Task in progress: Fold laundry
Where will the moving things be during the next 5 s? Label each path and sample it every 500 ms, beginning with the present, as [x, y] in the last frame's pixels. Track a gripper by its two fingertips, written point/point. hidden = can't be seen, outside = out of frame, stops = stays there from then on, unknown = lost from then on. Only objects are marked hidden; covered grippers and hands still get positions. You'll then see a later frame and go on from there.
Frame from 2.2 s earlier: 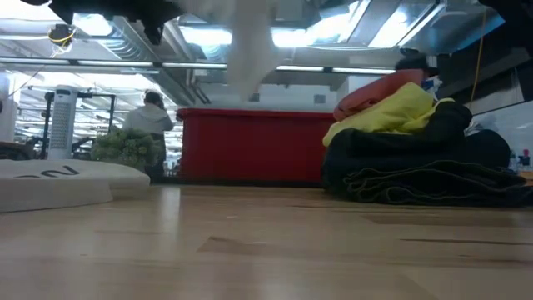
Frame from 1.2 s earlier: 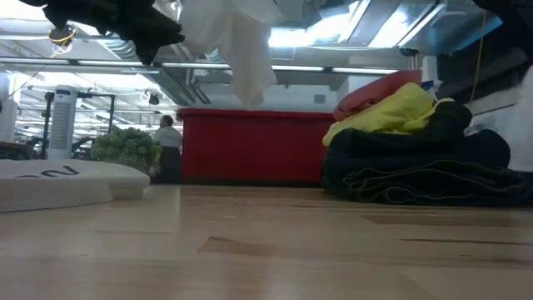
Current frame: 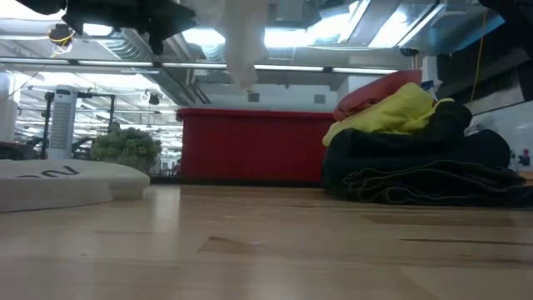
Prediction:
white garment with tag: [236, 29] [239, 32] [240, 42] [201, 58] [123, 57] [117, 98] [111, 139] [122, 150] [158, 162] [154, 168] [154, 168]
robot's left gripper: [196, 24]/[195, 16] [196, 21]/[196, 21] outside outside outside [100, 42]/[100, 42] [36, 91]/[36, 91] [66, 91]/[66, 91] [77, 105]/[77, 105] [98, 140]/[98, 140] [115, 141]/[115, 141]
robot's right gripper: outside outside outside outside [228, 22]/[230, 38] [203, 56]/[201, 76] [166, 133]/[170, 148] [180, 190]/[187, 192] [224, 169]/[224, 169] [187, 133]/[195, 143] [188, 164]/[197, 172]

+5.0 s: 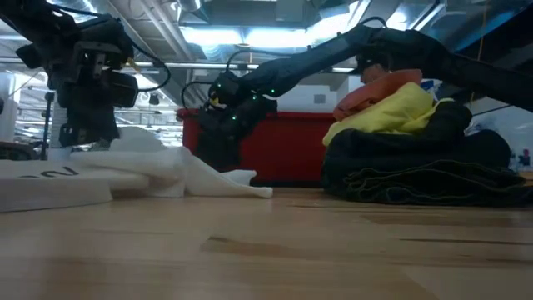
white garment with tag: [154, 168] [155, 168] [157, 165] [168, 158] [192, 147] [188, 148] [187, 149] [181, 152] [179, 151] [183, 152] [183, 164]
robot's left gripper: [115, 141]/[115, 141] [123, 138]/[123, 138] [146, 118]/[146, 118] [152, 99]/[152, 99] [186, 89]/[186, 89] [199, 92]/[199, 92] [200, 91]/[200, 91] [202, 86]/[202, 86] [200, 91]/[200, 91] [198, 82]/[198, 82] [161, 120]/[161, 120]
robot's right gripper: [188, 164]/[197, 172] [188, 171]/[198, 177] [193, 182]/[199, 183] [212, 135]/[212, 135] [212, 81]/[212, 81] [207, 80]/[207, 80] [197, 64]/[202, 80] [199, 88]/[207, 100] [189, 77]/[196, 89] [200, 89]/[203, 94] [221, 111]/[224, 116]

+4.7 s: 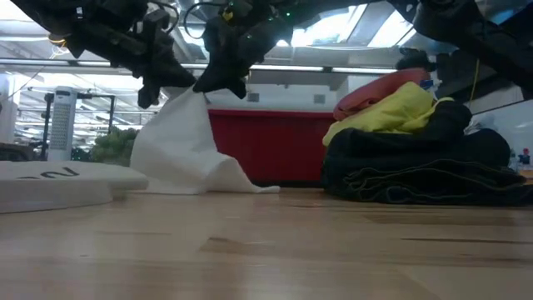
white garment with tag: [185, 152] [182, 172] [186, 174] [190, 179] [188, 176] [185, 175] [187, 178] [187, 178] [187, 178] [203, 182] [215, 184]
folded white cloth with lettered label: [67, 183] [67, 183] [67, 183] [67, 183] [67, 183] [67, 183] [67, 183] [67, 183] [67, 183] [57, 186] [52, 187]
robot's left gripper: [196, 85]/[196, 85] [136, 136]/[136, 136] [166, 132]/[166, 132] [184, 161]/[187, 158] [181, 140]/[186, 135] [164, 139]/[170, 134] [133, 144]/[136, 140] [124, 82]/[125, 78] [105, 150]/[107, 147] [91, 174]/[93, 170] [75, 186]/[78, 183]
robot's right gripper: [197, 85]/[197, 86] [212, 126]/[216, 133] [193, 129]/[197, 135] [201, 129]/[206, 134] [198, 118]/[203, 124] [200, 110]/[204, 116] [201, 123]/[205, 130] [194, 139]/[199, 144] [190, 141]/[195, 146] [198, 175]/[200, 177] [252, 172]/[252, 172]

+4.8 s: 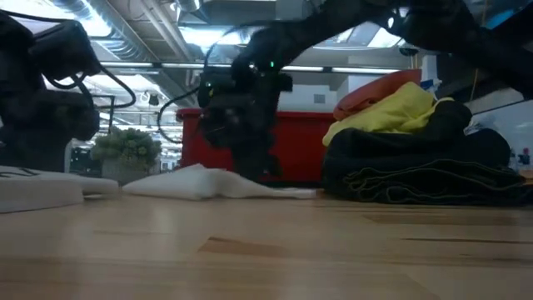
white garment with tag: [212, 184] [218, 185] [223, 185] [223, 185] [223, 185] [222, 187] [223, 185] [216, 181] [220, 182] [227, 184] [227, 184]
robot's left gripper: [55, 194]/[58, 191] [133, 150]/[135, 146] [147, 141]/[148, 137] [162, 150]/[164, 146] [162, 150]/[164, 147] [163, 150]/[165, 146] [165, 143]/[166, 139] [168, 122]/[169, 118] [165, 130]/[167, 126] stops
robot's right gripper: [236, 188]/[236, 188] [244, 142]/[245, 142] [212, 172]/[212, 172] [216, 142]/[217, 143] [215, 138]/[234, 157] [199, 158]/[224, 181] [195, 173]/[198, 176] [201, 108]/[201, 108] [244, 157]/[244, 157] [230, 151]/[246, 163] [239, 160]/[273, 173]

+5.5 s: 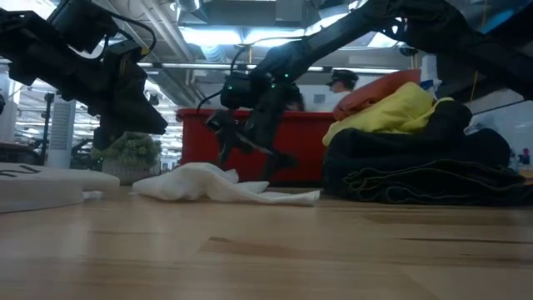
white garment with tag: [215, 185] [209, 175] [232, 147] [287, 135] [285, 131] [270, 129] [262, 129] [256, 128] [226, 123] [200, 105] [187, 55]
robot's left gripper: [165, 132]/[166, 128] [182, 92]/[182, 89] [191, 46]/[190, 37] [197, 65]/[194, 49] [239, 50]/[237, 31] [248, 36]/[244, 15] [248, 39]/[244, 19] [249, 48]/[246, 30] [250, 42]/[250, 41] [221, 32]/[221, 32] outside
robot's right gripper: [220, 175]/[254, 192] [217, 158]/[218, 159] [235, 74]/[235, 75] [280, 38]/[280, 38] [275, 40]/[274, 40] [268, 40]/[268, 40] [268, 45]/[268, 45] [261, 41]/[261, 41] [258, 47]/[257, 48] [279, 39]/[277, 52] [285, 26]/[285, 38]

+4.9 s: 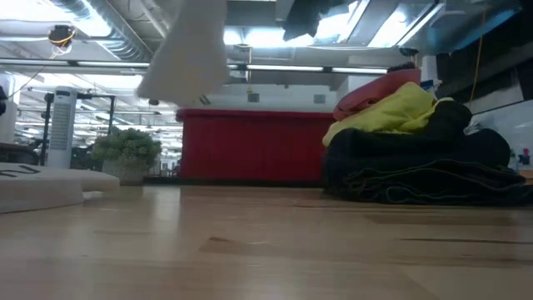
white garment with tag: [189, 46] [177, 92] [190, 99] [204, 107] [211, 113] [202, 113] [164, 146] [178, 139] [192, 131] [163, 136] [140, 140]
robot's left gripper: outside [192, 27]/[192, 27] [202, 49]/[202, 49] [200, 37]/[200, 37] [212, 49]/[212, 49] [209, 67]/[209, 67] [176, 103]/[176, 103] [211, 65]/[211, 65] [208, 63]/[208, 63] [167, 101]/[167, 101] [181, 79]/[181, 79]
robot's right gripper: [286, 26]/[285, 38] [286, 27]/[286, 39] [270, 12]/[270, 26] [287, 3]/[287, 18] outside/[298, 12] [298, 5]/[299, 16] [295, 14]/[296, 25] [283, 13]/[285, 23] [284, 16]/[287, 26] [288, 15]/[288, 26] [281, 37]/[282, 50]

